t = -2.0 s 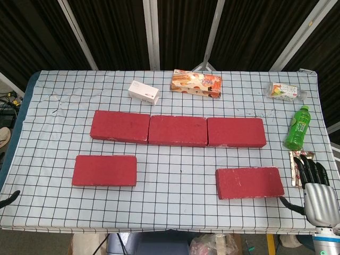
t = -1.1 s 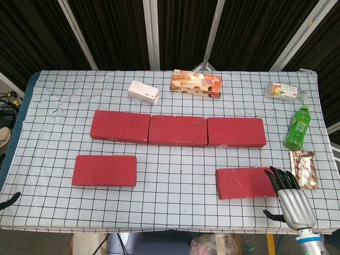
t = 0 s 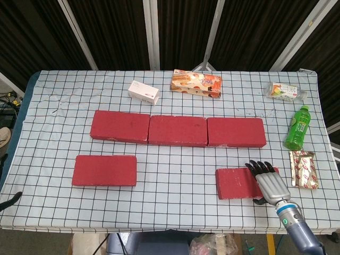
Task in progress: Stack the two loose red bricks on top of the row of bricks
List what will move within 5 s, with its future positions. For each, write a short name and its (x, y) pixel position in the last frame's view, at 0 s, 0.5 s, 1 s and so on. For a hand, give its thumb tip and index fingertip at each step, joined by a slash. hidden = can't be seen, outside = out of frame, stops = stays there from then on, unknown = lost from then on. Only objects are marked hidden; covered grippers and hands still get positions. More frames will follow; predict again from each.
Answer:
red brick: (250, 183) (250, 183) (249, 180) (248, 180) (250, 175) (244, 153) (224, 133) (211, 127) stops
left robot hand: (21, 192)/(7, 155) (22, 193)/(9, 155) (21, 192)/(7, 155) (21, 193)/(7, 155) (21, 193)/(6, 155) (21, 192)/(6, 154) (18, 190)/(3, 153) (16, 189)/(0, 152) stops
right robot hand: (253, 200)/(246, 164) (253, 202)/(246, 166) (250, 196)/(243, 160) (249, 195)/(242, 159) (250, 191)/(245, 154) (245, 170)/(239, 132) (225, 149)/(219, 113) (211, 140)/(205, 106) (209, 139)/(204, 106) (210, 140)/(204, 107) (214, 142)/(207, 107)

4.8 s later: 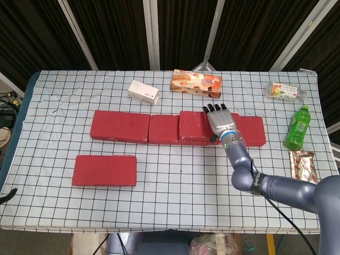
left robot hand: (16, 189)/(0, 152) (15, 189)/(0, 152) (20, 190)/(6, 152) (23, 189)/(9, 151) (25, 186)/(14, 148) (43, 182)/(41, 143) (69, 184)/(76, 146) (87, 188)/(98, 153) (93, 187)/(103, 153) (96, 185)/(106, 151) (98, 185)/(108, 151)
right robot hand: (211, 140)/(203, 107) (219, 143)/(212, 106) (250, 169)/(252, 127) (268, 185)/(274, 146) (279, 193)/(289, 155) (282, 194)/(294, 156) stops

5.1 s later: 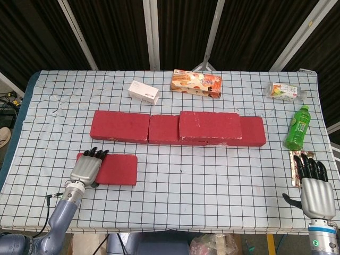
red brick: (106, 169) (107, 165) (107, 152) (122, 129) (132, 120) (139, 122) (144, 123) (147, 124) stops
left robot hand: (98, 184)/(108, 150) (100, 180)/(109, 149) (101, 168)/(110, 135) (115, 144)/(124, 111) (126, 134)/(134, 103) (132, 135)/(141, 104) (137, 136)/(146, 105) (140, 137)/(149, 106) (142, 137)/(150, 107) stops
right robot hand: (283, 194)/(295, 156) (283, 196)/(295, 157) (284, 195)/(296, 157) (288, 192)/(302, 155) stops

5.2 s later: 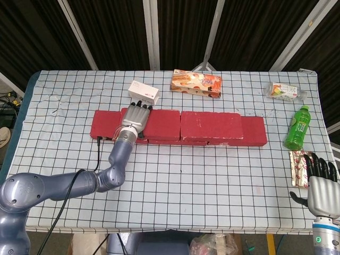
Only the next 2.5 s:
left robot hand: (143, 137)/(152, 107) (143, 137)/(152, 107) (143, 137)/(152, 106) (137, 137)/(145, 103) (106, 146)/(111, 108) (41, 182)/(32, 144)
right robot hand: (291, 192)/(305, 155) (291, 192)/(305, 155) (291, 192)/(306, 155) (291, 192)/(306, 156) (289, 193)/(302, 155) (284, 192)/(297, 155)

